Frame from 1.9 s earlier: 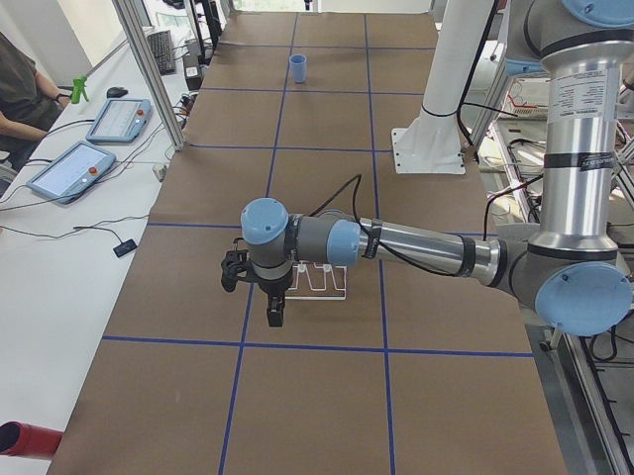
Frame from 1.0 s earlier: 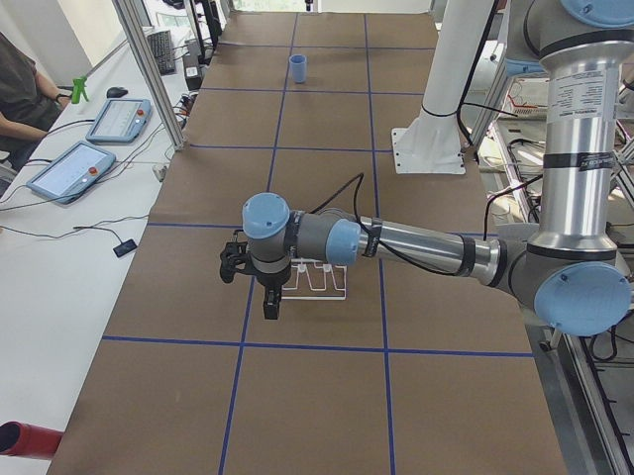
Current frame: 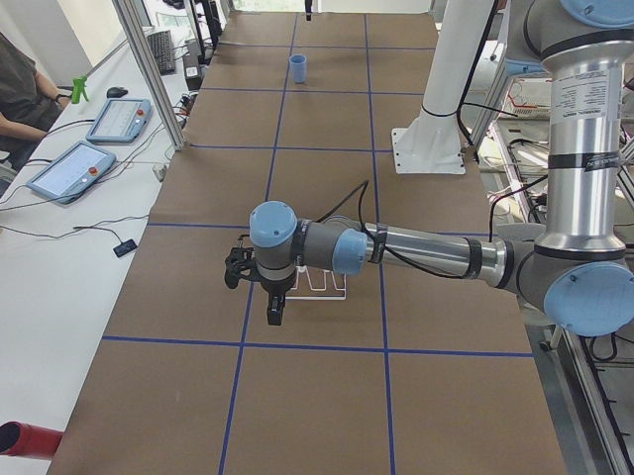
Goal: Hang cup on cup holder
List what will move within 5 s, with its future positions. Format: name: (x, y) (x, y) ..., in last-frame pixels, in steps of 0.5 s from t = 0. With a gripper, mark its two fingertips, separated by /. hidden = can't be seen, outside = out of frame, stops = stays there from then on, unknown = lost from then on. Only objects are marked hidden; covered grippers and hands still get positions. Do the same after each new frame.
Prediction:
light blue cup: (298, 68) (298, 68) (298, 68) (298, 68) (298, 68) (299, 66) (290, 60) (283, 54) (286, 55) (293, 59) (302, 60)
robot's left gripper: (277, 320)/(282, 286) (278, 321)/(283, 287) (278, 321)/(283, 287) (278, 321)/(283, 287) (278, 321)/(283, 287) (277, 318)/(282, 284) (273, 290)/(279, 257) (258, 251)/(262, 219) (257, 219)/(256, 188) (260, 185)/(254, 156) (275, 157)/(268, 130)
robot's right gripper: (307, 22)/(307, 16) (305, 47)/(306, 39) (300, 57)/(301, 48) (300, 60)/(301, 52) (299, 62)/(300, 57) (298, 57)/(298, 57) (292, 49)/(292, 49) (286, 47)/(286, 47) (288, 49)/(288, 49) (296, 56)/(296, 56) (305, 58)/(305, 59)

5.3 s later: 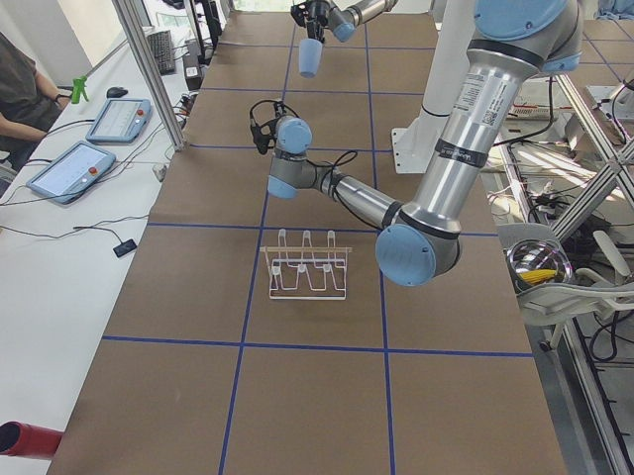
light blue cup: (310, 57) (323, 50) (331, 46) (337, 45) (341, 44) (343, 46) (343, 48) (341, 50) (323, 60) (303, 70) (281, 90)
robot's left gripper: (289, 135)/(280, 108) (310, 111)/(300, 85) (327, 91)/(316, 68) (339, 79)/(329, 57) (347, 73)/(336, 51) (349, 70)/(338, 49) (350, 67)/(339, 48) (349, 66)/(340, 51) (345, 70)/(337, 55) (319, 81)/(313, 63) (293, 94)/(289, 72)
robot's right gripper: (313, 55)/(313, 56) (323, 51)/(324, 52) (335, 50)/(335, 51) (340, 50)/(340, 51) (343, 51)/(343, 52) (346, 54)/(347, 55) (347, 55)/(348, 56) (343, 47)/(348, 61) (333, 35)/(339, 58) (315, 29)/(317, 49) (293, 32)/(292, 45)

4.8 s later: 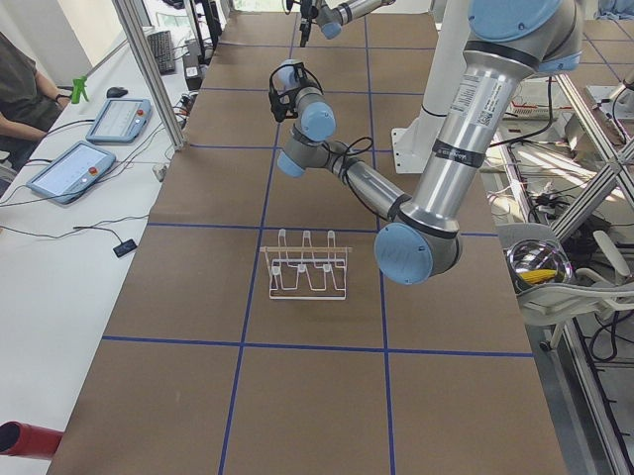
light blue cup: (290, 76) (267, 112) (246, 146) (259, 163) (272, 181) (275, 191) (277, 201) (278, 210) (278, 219) (276, 224) (279, 229)
robot's left gripper: (303, 86)/(298, 66) (276, 117)/(273, 94) (252, 157)/(251, 134) (264, 175)/(265, 155) (282, 187)/(284, 169) (282, 194)/(284, 177) (281, 201)/(283, 183) (279, 211)/(281, 192) (279, 219)/(281, 200) (277, 224)/(279, 205) (278, 230)/(280, 211)
robot's right gripper: (302, 31)/(303, 46) (283, 33)/(281, 39) (280, 30)/(276, 28) (281, 25)/(275, 20) (282, 24)/(278, 18) (285, 23)/(280, 17) (289, 24)/(284, 19) (294, 21)/(289, 15) stops

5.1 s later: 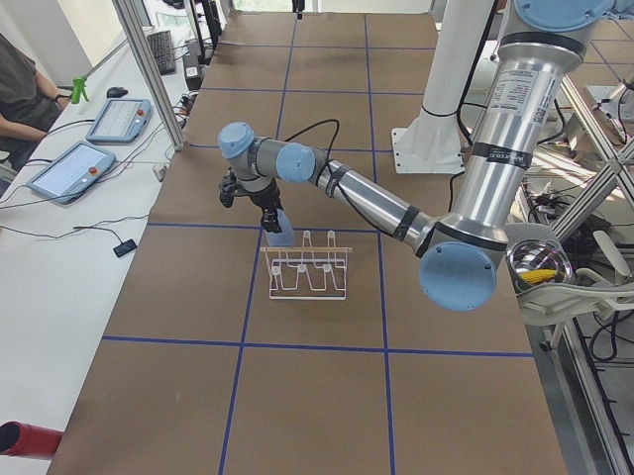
light blue cup: (279, 230) (281, 231) (283, 233) (284, 235) (284, 238) (284, 241) (284, 241) (284, 241) (284, 241) hidden hidden
robot's left gripper: (278, 231)/(280, 212) (282, 234)/(284, 215) (283, 236)/(285, 217) (284, 237)/(286, 215) (282, 229)/(286, 203) (265, 238)/(276, 212) (262, 274)/(276, 248) (266, 293)/(276, 263) (261, 310)/(273, 279) (264, 313)/(271, 280) (263, 305)/(266, 272)
robot's right gripper: (298, 20)/(292, 14) (297, 20)/(292, 13) (297, 20)/(292, 13) (297, 20)/(292, 13) (296, 19)/(291, 13) (295, 19)/(289, 11) (301, 7)/outside (307, 7)/outside stops

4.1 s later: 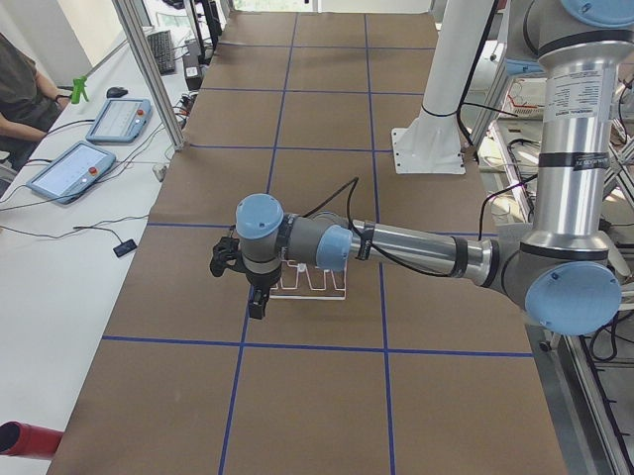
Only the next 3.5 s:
robot's left gripper: (261, 313)/(271, 281) (265, 312)/(271, 279) (261, 303)/(264, 270) stops

